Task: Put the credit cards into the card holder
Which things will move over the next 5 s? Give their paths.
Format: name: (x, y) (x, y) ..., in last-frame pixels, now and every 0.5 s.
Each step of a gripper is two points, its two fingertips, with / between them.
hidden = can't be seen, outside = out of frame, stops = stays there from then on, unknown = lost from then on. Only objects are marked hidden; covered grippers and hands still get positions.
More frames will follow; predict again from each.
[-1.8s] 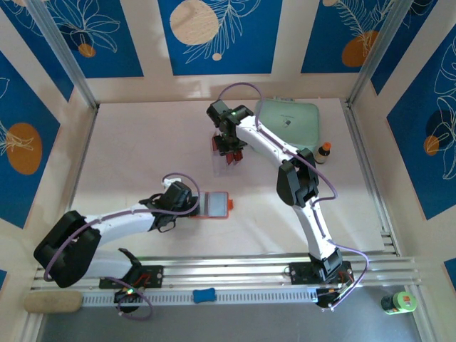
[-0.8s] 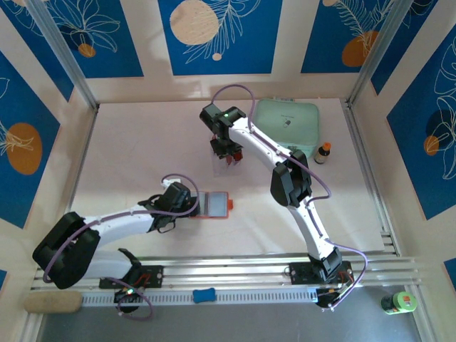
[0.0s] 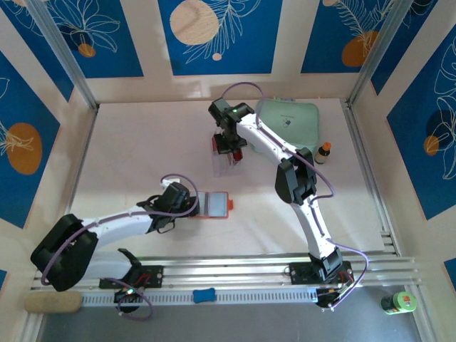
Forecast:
red credit card: (229, 154) (224, 150) (221, 183) (212, 197) (211, 196) (210, 198) (210, 199) stops
robot's right gripper: (229, 151)/(229, 151) (227, 147)/(227, 147) (228, 191)/(229, 192) (214, 195)/(214, 195) (214, 194)/(214, 194) (214, 196)/(215, 196) (214, 197)/(214, 197) stops

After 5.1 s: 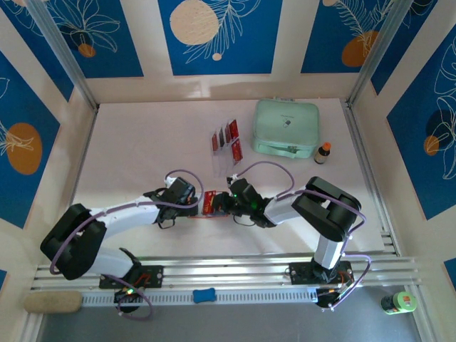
red credit card: (209, 202) (209, 203) (208, 204) (207, 204) (207, 204) (206, 204) (201, 204) stops
robot's left gripper: (166, 206)/(190, 205) (166, 206)/(191, 205) (166, 206)/(191, 205) (165, 206)/(190, 205) (161, 205)/(186, 202) (159, 209)/(184, 206) (160, 208)/(184, 206) (158, 208)/(183, 204) (158, 210)/(183, 207) (158, 210)/(183, 207) (157, 205)/(182, 200)

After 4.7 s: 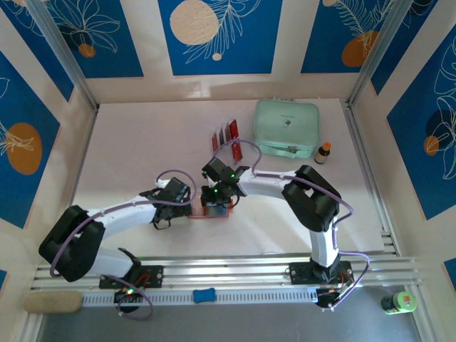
red credit card: (198, 204) (198, 204) (197, 205) (202, 204) (207, 204) stops
orange card holder: (209, 205) (209, 205) (208, 205) (214, 204) (219, 203) stops
robot's left gripper: (158, 210)/(183, 206) (158, 200)/(183, 196) (164, 199)/(189, 196) (173, 197)/(197, 195) (183, 197)/(207, 195) (179, 197)/(204, 195) (184, 197)/(207, 193) (176, 201)/(200, 198) (172, 205)/(197, 203) stops
robot's right gripper: (205, 204)/(206, 204) (225, 203)/(236, 202) (226, 200)/(237, 199) (242, 196)/(242, 196) (241, 190)/(247, 189) (233, 193)/(233, 193) (231, 199)/(232, 199) (223, 197)/(224, 197) (216, 194)/(216, 194) (216, 197)/(216, 197) (214, 197)/(214, 197)

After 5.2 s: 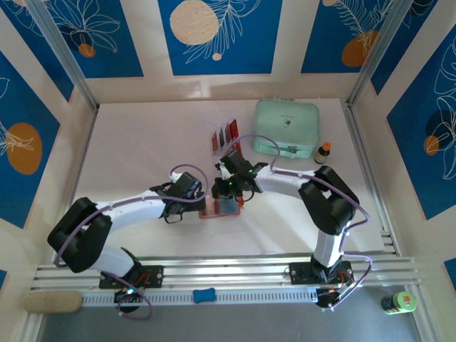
robot's left gripper: (173, 202)/(198, 200) (182, 194)/(206, 191) (195, 192)/(217, 189) (197, 194)/(219, 191) (197, 195)/(219, 192) (201, 194)/(223, 190) (204, 191)/(224, 186) (204, 191)/(224, 186) (205, 189)/(225, 184) (216, 191)/(235, 187) (223, 196)/(242, 191)
robot's right gripper: (215, 195)/(215, 195) (230, 205)/(230, 205) (233, 208)/(233, 208) (233, 207)/(233, 207) (233, 207)/(233, 207) (233, 207)/(233, 207) (237, 199)/(237, 199) (241, 198)/(248, 198) (242, 198)/(242, 198) (237, 200)/(237, 200) (254, 190)/(259, 192)

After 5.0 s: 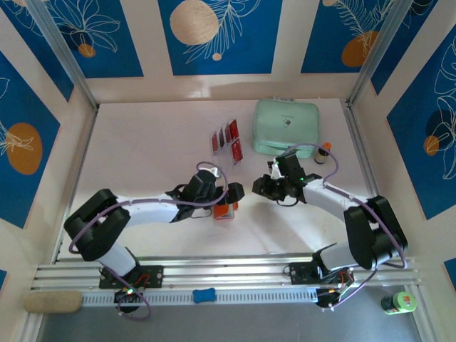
robot's left gripper: (223, 196)/(242, 191) (225, 199)/(244, 195) (208, 174)/(227, 168) (189, 185)/(211, 179) (190, 195)/(214, 195) (194, 199)/(218, 202) (193, 202)/(216, 207) stops
robot's right gripper: (253, 190)/(258, 192) (255, 191)/(259, 192) (231, 197)/(233, 197) (221, 204)/(221, 204) (232, 213)/(233, 213) (232, 213)/(232, 213) (235, 211)/(235, 211) (237, 197)/(241, 197) (233, 200)/(237, 200) (236, 202)/(237, 202) (237, 202)/(237, 201)

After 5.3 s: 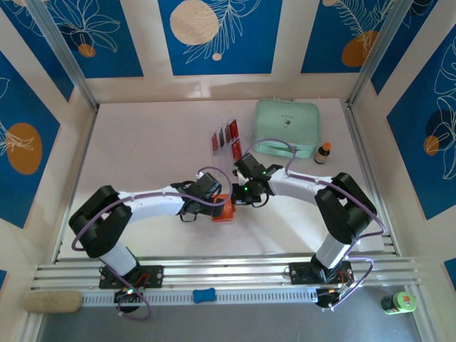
robot's left gripper: (193, 201)/(217, 207) (193, 201)/(217, 207) (193, 201)/(217, 207) (193, 201)/(217, 207) (193, 202)/(217, 207) (193, 202)/(217, 207) (193, 203)/(217, 208) (191, 204)/(215, 207) (181, 178)/(207, 176) (128, 155)/(156, 152) (123, 166)/(149, 164)
robot's right gripper: (234, 202)/(235, 202) (231, 203)/(231, 203) (229, 204)/(230, 204) (228, 204)/(229, 204) (229, 205)/(229, 205) (229, 206)/(230, 206) (229, 207)/(230, 207) (226, 206)/(234, 206) (237, 186)/(257, 190) (293, 152)/(315, 164) (297, 158)/(321, 164)

